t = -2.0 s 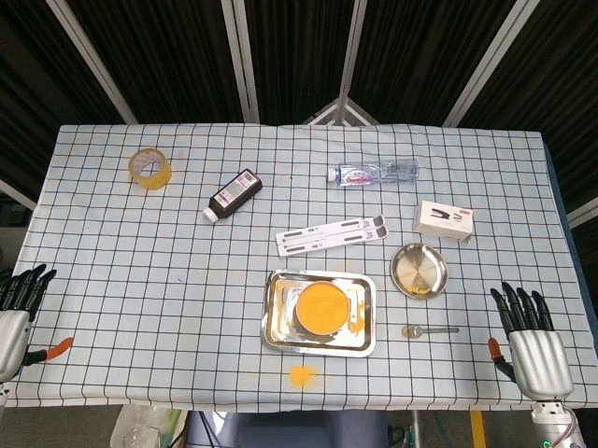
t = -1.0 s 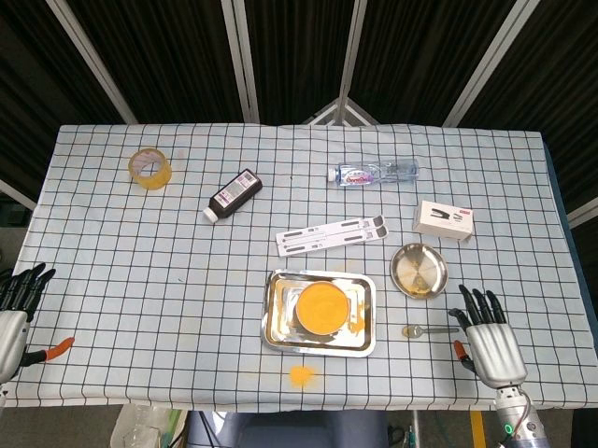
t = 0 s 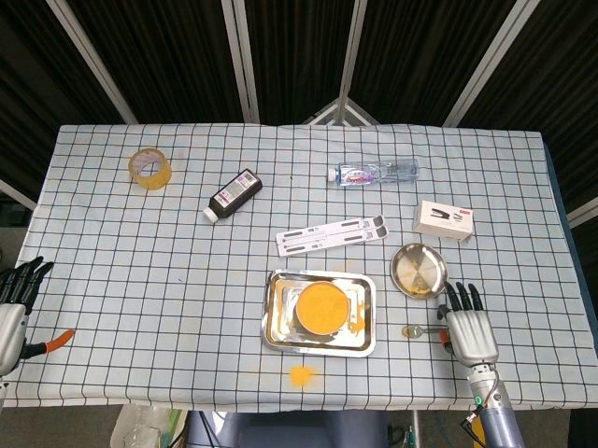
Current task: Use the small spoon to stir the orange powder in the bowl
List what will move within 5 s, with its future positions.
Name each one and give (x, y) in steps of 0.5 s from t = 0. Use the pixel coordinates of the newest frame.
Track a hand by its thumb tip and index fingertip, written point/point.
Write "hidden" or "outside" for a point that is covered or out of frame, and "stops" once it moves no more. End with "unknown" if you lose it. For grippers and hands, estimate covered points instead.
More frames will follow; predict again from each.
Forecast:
small metal spoon: (430, 330) (430, 330) (430, 330) (430, 330) (430, 333) (433, 339) (430, 327) (428, 308) (424, 291) (378, 303) (345, 315)
right robot hand: (442, 330)/(439, 316) (449, 334)/(448, 323) (447, 333)/(445, 322) (447, 334)/(445, 323) (446, 336)/(444, 328) (447, 337)/(446, 331) (447, 327)/(447, 322) (442, 319)/(444, 313) (437, 301)/(441, 298) (387, 310)/(390, 305) (359, 323)/(362, 315)

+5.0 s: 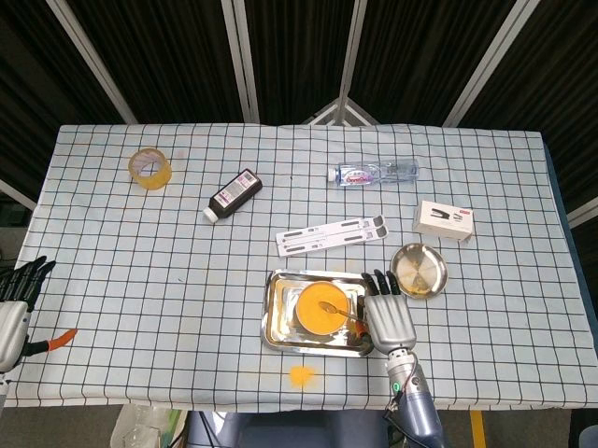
right robot hand: (359, 323)/(362, 315) (353, 321)/(355, 314) (358, 314)/(355, 304) (363, 317)/(357, 288) (367, 320)/(362, 295) (370, 314)/(366, 288) (366, 307)/(362, 285) (363, 306)/(360, 290) (360, 308)/(357, 293) (357, 310)/(355, 298) (356, 311)/(354, 299)

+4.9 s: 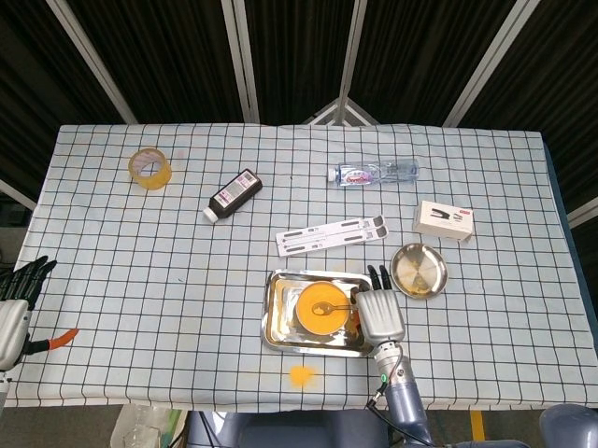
small metal spoon: (342, 307) (342, 307) (342, 307) (341, 309) (341, 310) (343, 309) (347, 303) (353, 300) (352, 300) (346, 302) (344, 303)
right robot hand: (356, 311)/(353, 299) (358, 311)/(355, 299) (357, 311)/(355, 299) (356, 312)/(354, 301) (356, 312)/(355, 301) (357, 312)/(356, 301) (362, 306)/(360, 295) (363, 304)/(359, 293) (357, 304)/(352, 294) (348, 308)/(343, 300) (346, 309)/(340, 300)

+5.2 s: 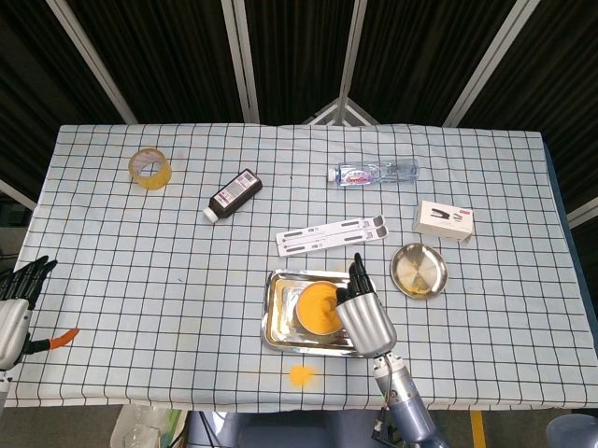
small metal spoon: (345, 301) (352, 299) (351, 300) (343, 306) (341, 304) (339, 305) (336, 309) (343, 304) (343, 302) (336, 307) (333, 310)
right robot hand: (347, 307)/(340, 298) (352, 304)/(347, 294) (351, 306)/(345, 297) (342, 312)/(336, 304) (340, 311)/(334, 303) (338, 310)/(332, 302) (337, 313)/(331, 305) (347, 308)/(341, 301) (348, 308)/(342, 299) (339, 313)/(332, 305) (335, 317)/(328, 310)

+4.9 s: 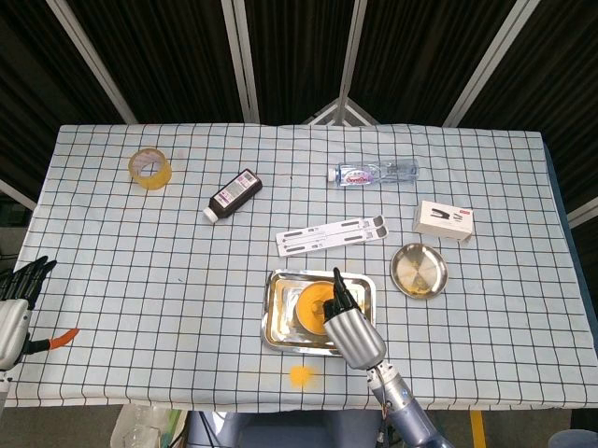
small metal spoon: (333, 309) (333, 313) (347, 304) (351, 305) (352, 310) (345, 317) (349, 303) (350, 313) (349, 308) (350, 301) (351, 294)
right robot hand: (335, 316)/(328, 309) (335, 320)/(327, 313) (349, 309)/(342, 301) (355, 307)/(349, 299) (356, 311)/(349, 303) (350, 318)/(344, 312) (353, 305)/(348, 297) (355, 315)/(348, 308) (354, 309)/(348, 303) (356, 302)/(350, 295) (358, 296)/(352, 287)

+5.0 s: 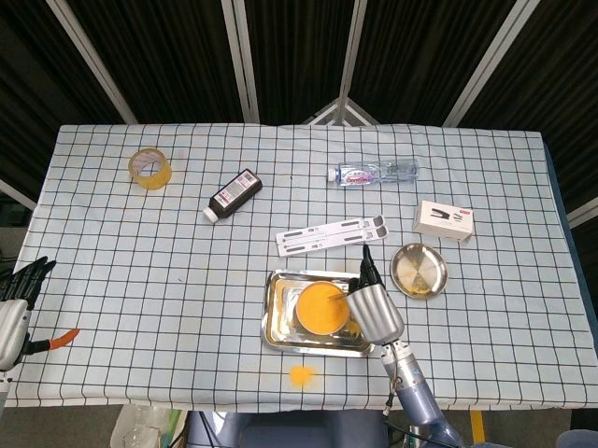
small metal spoon: (351, 294) (349, 306) (346, 301) (350, 298) (341, 306) (342, 312) (347, 306) (348, 303) (348, 302) (383, 287) (434, 287)
right robot hand: (358, 296)/(352, 287) (357, 308)/(351, 301) (354, 302)/(349, 295) (357, 301)/(352, 293) (350, 308)/(345, 301) (351, 313)/(346, 306) (356, 308)/(350, 301) (357, 305)/(352, 298) (359, 305)/(353, 298) (392, 288)/(387, 280) (441, 289)/(437, 281)

